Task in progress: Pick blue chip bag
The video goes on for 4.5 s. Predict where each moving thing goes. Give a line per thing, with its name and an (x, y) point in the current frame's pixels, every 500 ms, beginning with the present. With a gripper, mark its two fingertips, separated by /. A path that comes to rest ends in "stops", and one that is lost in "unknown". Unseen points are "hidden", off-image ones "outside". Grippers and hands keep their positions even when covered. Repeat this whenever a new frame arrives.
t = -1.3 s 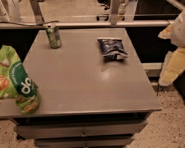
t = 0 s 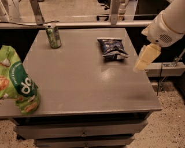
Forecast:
blue chip bag: (112, 49) (112, 49) (112, 49) (111, 49) (108, 48) (106, 49) (106, 43) (108, 35) (110, 27) (110, 23)
robot gripper with yellow fingers: (135, 71)/(142, 33) (122, 68)/(131, 35) (113, 66)/(122, 42) (110, 63)/(119, 45) (111, 57)/(114, 52) (112, 52)/(114, 48) (116, 41)/(116, 38) (121, 27)/(120, 24) (125, 17)/(124, 13) (127, 10)/(125, 5)

